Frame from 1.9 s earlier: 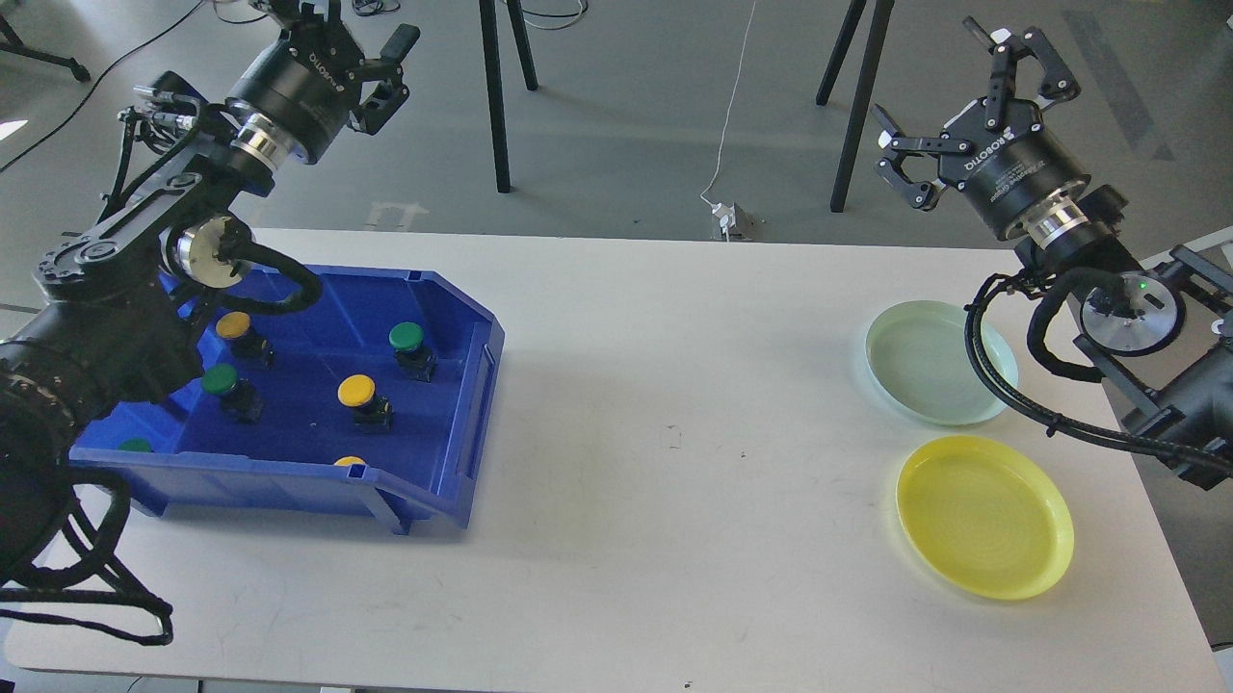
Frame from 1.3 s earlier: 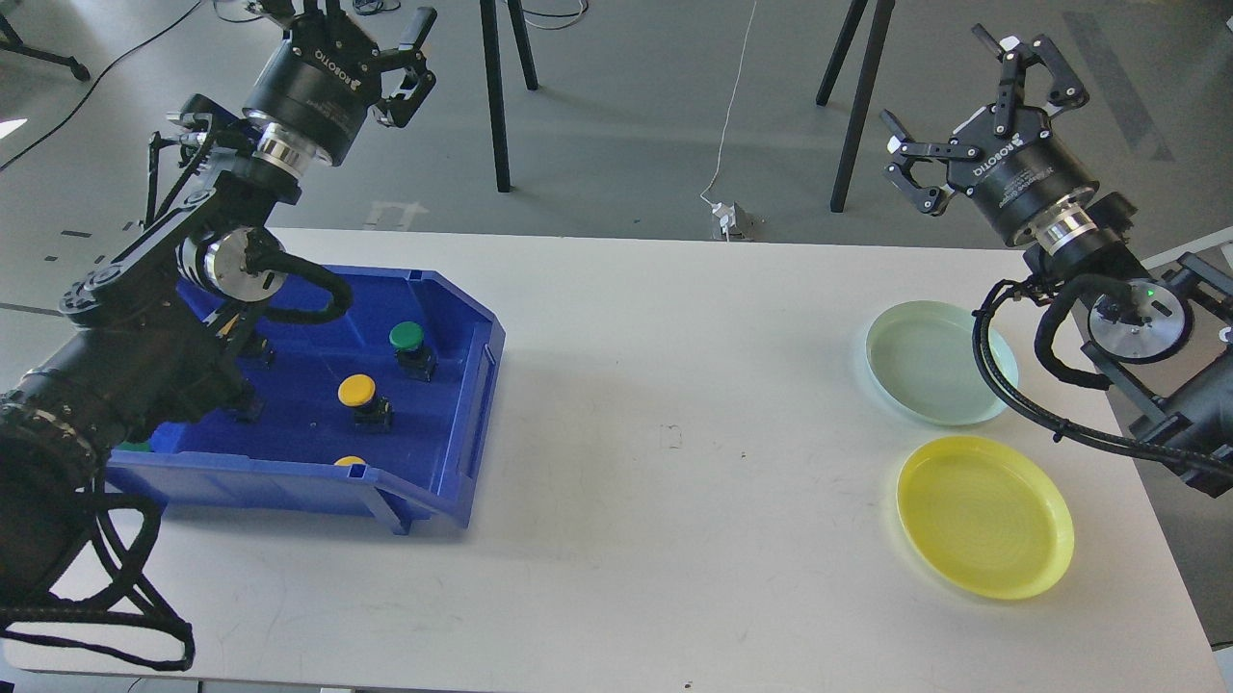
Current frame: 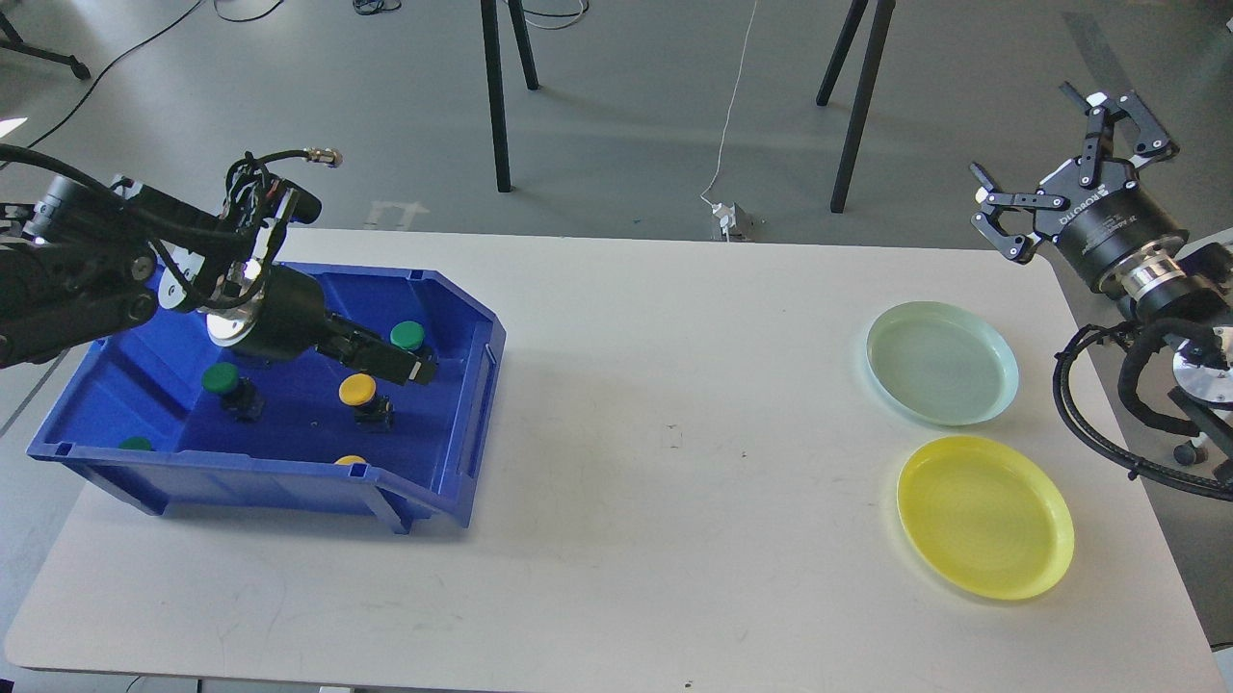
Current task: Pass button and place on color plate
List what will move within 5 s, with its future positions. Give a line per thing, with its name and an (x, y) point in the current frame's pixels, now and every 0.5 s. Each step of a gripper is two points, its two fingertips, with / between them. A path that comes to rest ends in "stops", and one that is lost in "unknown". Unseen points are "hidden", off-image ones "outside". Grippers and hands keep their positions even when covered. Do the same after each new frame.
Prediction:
yellow push button: (364, 400) (364, 400) (364, 400) (366, 401) (370, 402) (370, 402) (367, 401) (366, 400) (369, 402) (365, 384) (359, 361)
robot's left gripper: (403, 369)/(345, 342) (372, 390)/(313, 365) (371, 401)/(311, 377) (377, 401)/(318, 378) (381, 401)/(323, 379) (380, 399)/(333, 381) (372, 399)/(336, 384) (373, 392)/(339, 378) (373, 403)/(338, 388) (359, 398)/(354, 396) (359, 371)/(354, 370)
robot's right gripper: (1063, 87)/(978, 161) (1067, 95)/(982, 167) (1066, 104)/(982, 175) (1073, 106)/(989, 178) (1074, 115)/(991, 186) (1074, 123)/(991, 193) (1074, 125)/(991, 195) (1073, 132)/(991, 202) (1076, 137)/(994, 206) (1072, 145)/(991, 213) (1071, 151)/(992, 219)

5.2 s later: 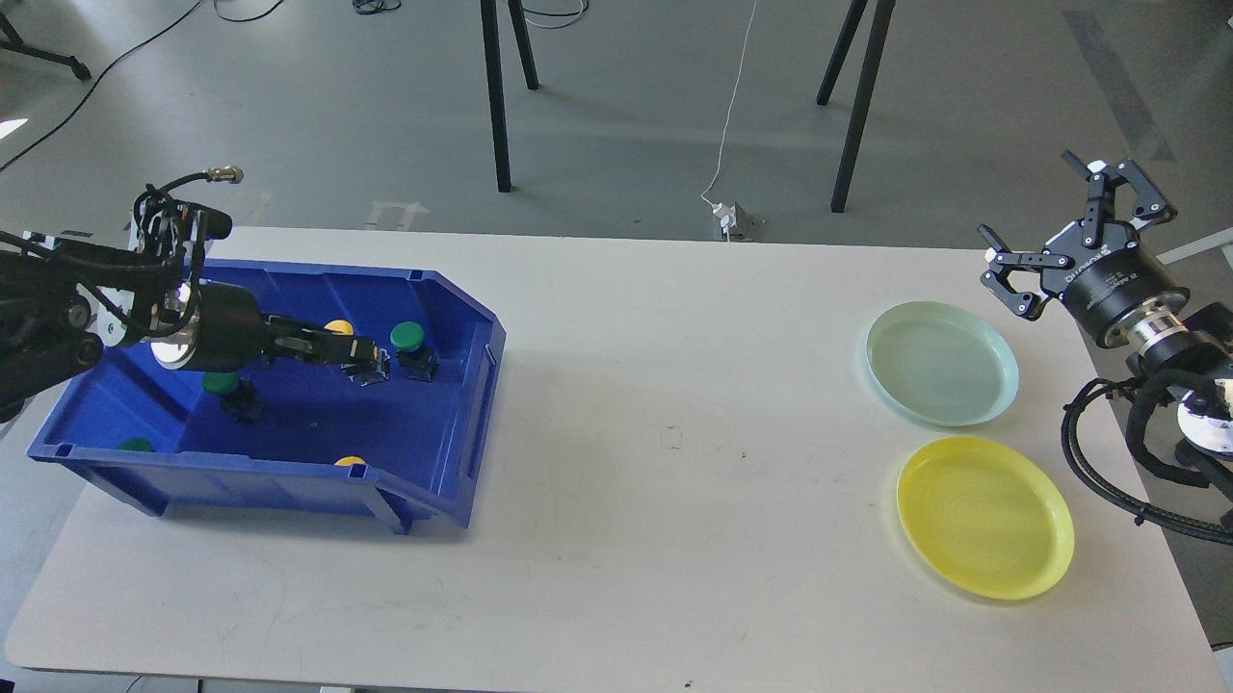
yellow push button: (356, 352) (418, 247) (690, 212) (689, 200) (691, 206) (689, 206) stops
robot's left gripper: (345, 344)/(341, 343) (422, 228)/(419, 230) (672, 203)/(669, 207) stops
robot's right gripper: (1065, 153)/(986, 220) (1122, 145)/(1037, 210) (1030, 152)/(968, 234) (807, 159)/(758, 243) (753, 148)/(711, 241) (750, 155)/(709, 248) (748, 151)/(708, 243) (748, 154)/(711, 242) (734, 172)/(704, 247) (726, 176)/(699, 245) (721, 179)/(700, 232)

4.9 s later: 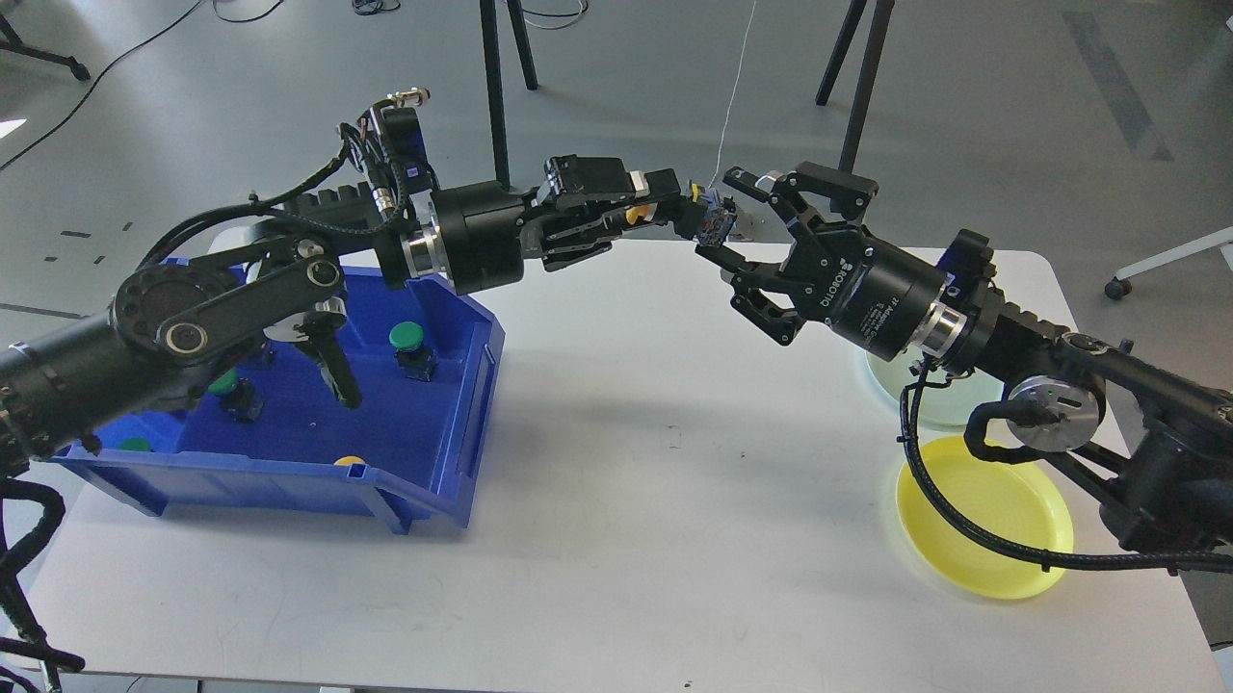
yellow push button: (682, 210) (682, 210) (682, 209) (699, 202) (834, 185) (1043, 358) (1080, 489) (1018, 512) (983, 529) stops
robot's left gripper: (664, 205)/(662, 209) (665, 205)/(662, 210) (665, 204)/(661, 213) (659, 159)/(644, 205) (660, 152)/(646, 203) (656, 149)/(642, 203) (655, 149)/(641, 203) (655, 148)/(641, 202) (630, 117)/(622, 190) (385, 154)/(363, 201) (250, 336)/(183, 321)
robot's right gripper: (722, 178)/(700, 234) (714, 189)/(701, 224) (711, 196)/(702, 218) (712, 196)/(705, 212) (841, 172)/(832, 186) (1099, 375)/(1085, 382) (1124, 524)/(1108, 528) (1038, 516)/(1000, 532) (1081, 474)/(987, 504) (1097, 199)/(999, 265) (1055, 179)/(967, 250)

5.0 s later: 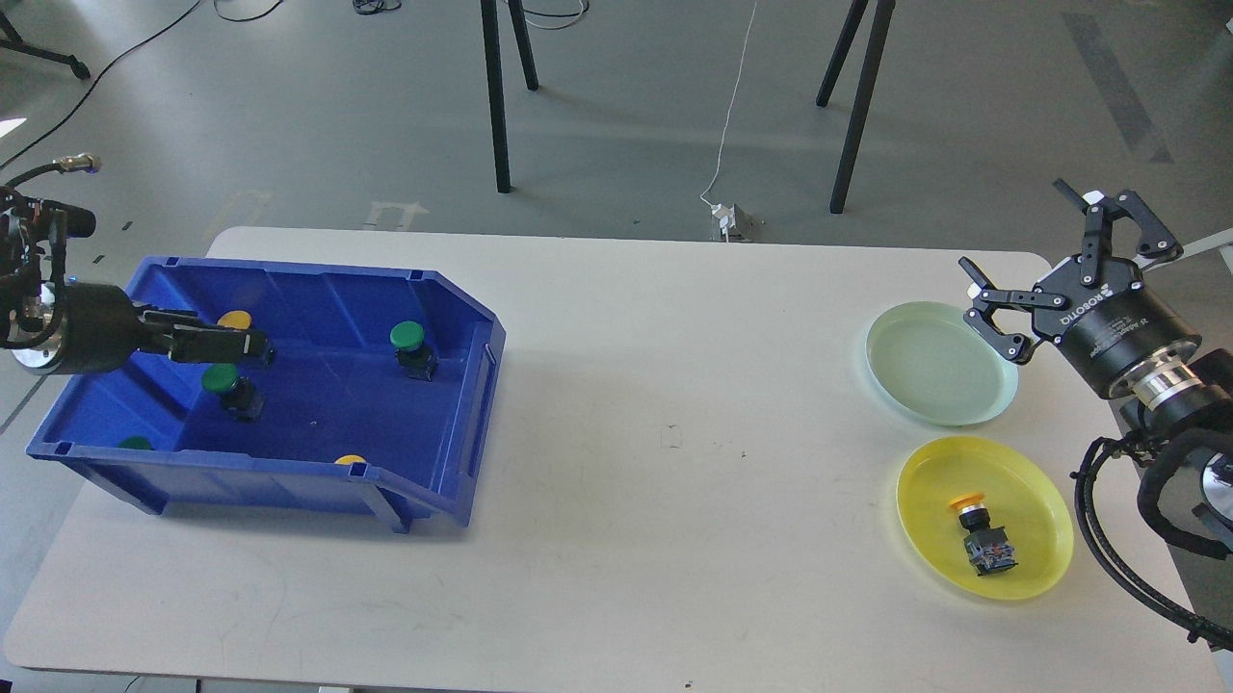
green push button: (231, 393) (231, 393) (231, 393) (232, 393) (232, 393) (233, 393) (235, 391) (237, 389) (257, 374) (438, 240) (595, 214)
robot's left gripper: (248, 347)/(181, 332) (230, 384)/(160, 371) (247, 383)/(178, 372) (252, 380)/(182, 370) (253, 393)/(184, 383) (249, 399)/(192, 392) (237, 392)/(207, 389) (225, 393)/(217, 392) (254, 365)/(246, 364) (444, 193)/(441, 198) (596, 224)/(594, 230)
robot's right gripper: (1057, 180)/(969, 251) (1061, 197)/(973, 267) (1071, 208)/(981, 277) (1082, 211)/(990, 279) (1080, 214)/(989, 281) (1078, 221)/(987, 288) (1079, 225)/(988, 291) (1080, 228)/(989, 293) (1079, 228)/(989, 294) (1065, 200)/(978, 275) (884, 208)/(830, 294)

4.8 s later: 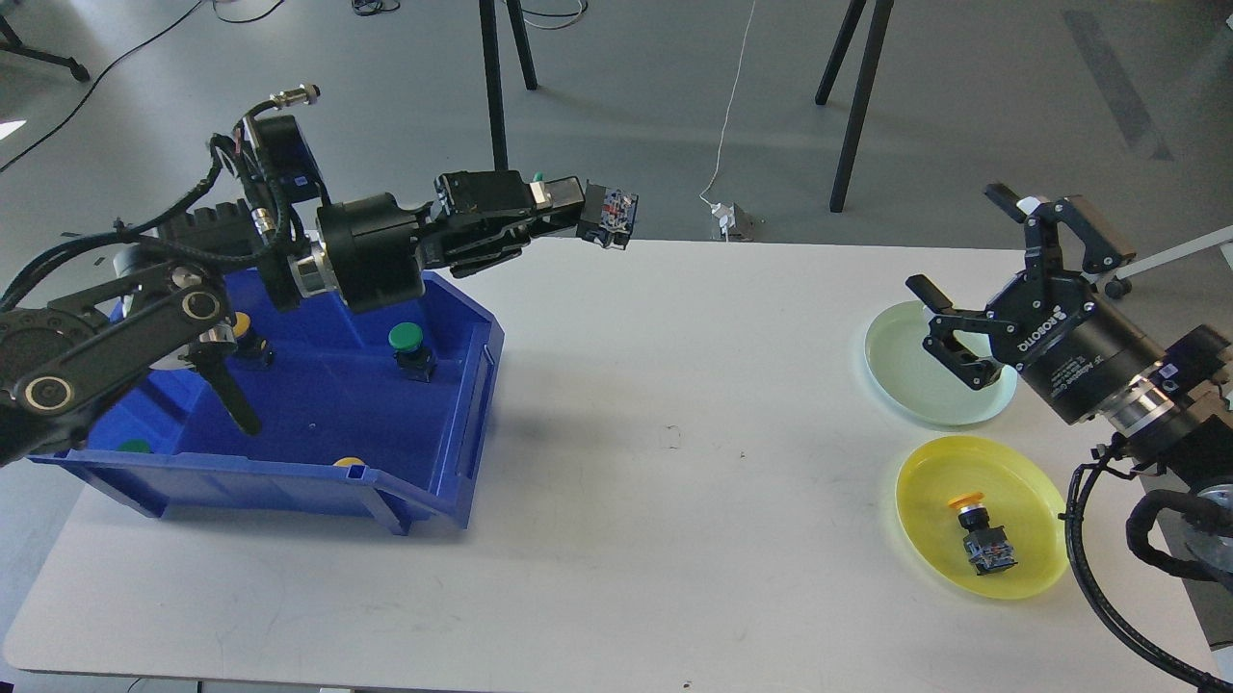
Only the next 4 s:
green push button: (588, 210) (607, 220) (611, 223) (609, 222) (609, 215) (762, 232) (955, 256) (991, 299) (944, 350)
robot's left gripper: (582, 216)/(580, 222) (597, 224)/(595, 231) (598, 223)/(596, 229) (597, 222)/(595, 229) (595, 219)/(593, 228) (588, 200)/(577, 248) stops
robot's right gripper: (969, 190)/(899, 275) (761, 184)/(724, 269) (659, 186)/(637, 269) (628, 183)/(616, 229) (625, 197)/(622, 207) (652, 200)/(650, 205) (980, 198)/(976, 201) (1010, 342)/(1004, 349) (971, 320)/(938, 361)

